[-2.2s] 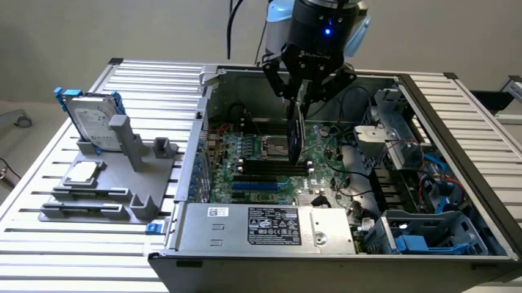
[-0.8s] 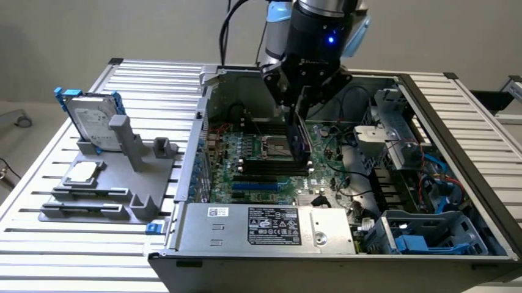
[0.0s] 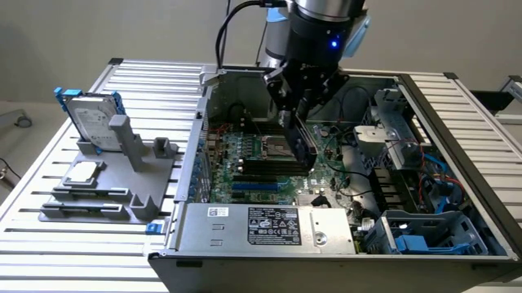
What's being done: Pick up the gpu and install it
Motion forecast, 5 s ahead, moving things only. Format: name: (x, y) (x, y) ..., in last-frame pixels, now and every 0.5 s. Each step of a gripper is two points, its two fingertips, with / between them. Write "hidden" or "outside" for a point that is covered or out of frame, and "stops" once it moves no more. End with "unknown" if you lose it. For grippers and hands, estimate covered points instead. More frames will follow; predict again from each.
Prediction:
gripper: (297, 122)/(288, 124) (297, 124)/(288, 126) (296, 125)/(289, 127) (296, 126)/(289, 129) (296, 127)/(290, 130) (296, 128)/(290, 132) (296, 128)/(291, 133) (296, 129)/(292, 134) stops

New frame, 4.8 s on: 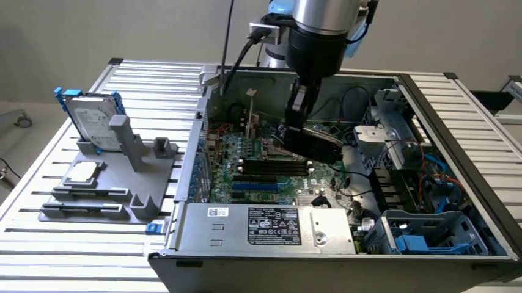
black graphics card: (294, 138) (295, 138) (296, 139) (296, 139) (292, 142) (287, 145) (281, 147) (275, 150) (270, 152) (266, 154) (264, 155)
gripper: (296, 131)/(294, 137) (296, 132)/(295, 138) (296, 132)/(296, 139) (297, 134)/(297, 141) (292, 138)/(292, 144) (287, 141)/(287, 148) (282, 144)/(282, 150) (274, 145)/(275, 152) (269, 147)/(270, 154) (266, 151)/(266, 158) (264, 152)/(264, 159)

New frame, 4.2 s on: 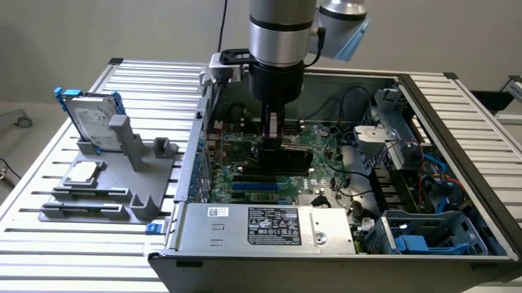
black graphics card: (268, 153) (266, 155) (264, 156) (262, 158) (260, 159) (258, 160) (256, 162) (255, 163) stops
gripper: (268, 149)/(268, 155) (264, 152)/(265, 159) (264, 152)/(264, 159) (262, 154)/(262, 161) (260, 156)/(261, 163) (259, 158)/(260, 165) (258, 159)/(258, 166) (256, 160)/(256, 167) (255, 161)/(255, 168) stops

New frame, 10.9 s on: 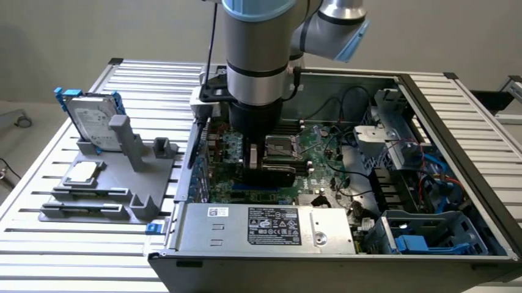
gripper: (253, 169)/(253, 176) (253, 169)/(253, 176) (252, 170)/(252, 177) (252, 170)/(252, 178) (252, 170)/(252, 178) (252, 170)/(252, 178) (252, 164)/(252, 178) (252, 155)/(252, 174) (252, 147)/(252, 166) (252, 147)/(252, 162) (252, 153)/(252, 157)

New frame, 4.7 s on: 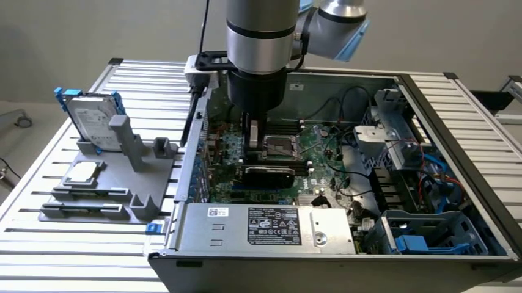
gripper: (252, 150)/(252, 160) (252, 155)/(252, 155) (252, 155)/(252, 155) (252, 155)/(252, 155) (251, 156)/(251, 157) (251, 157)/(251, 158) (251, 160)/(251, 160) stops

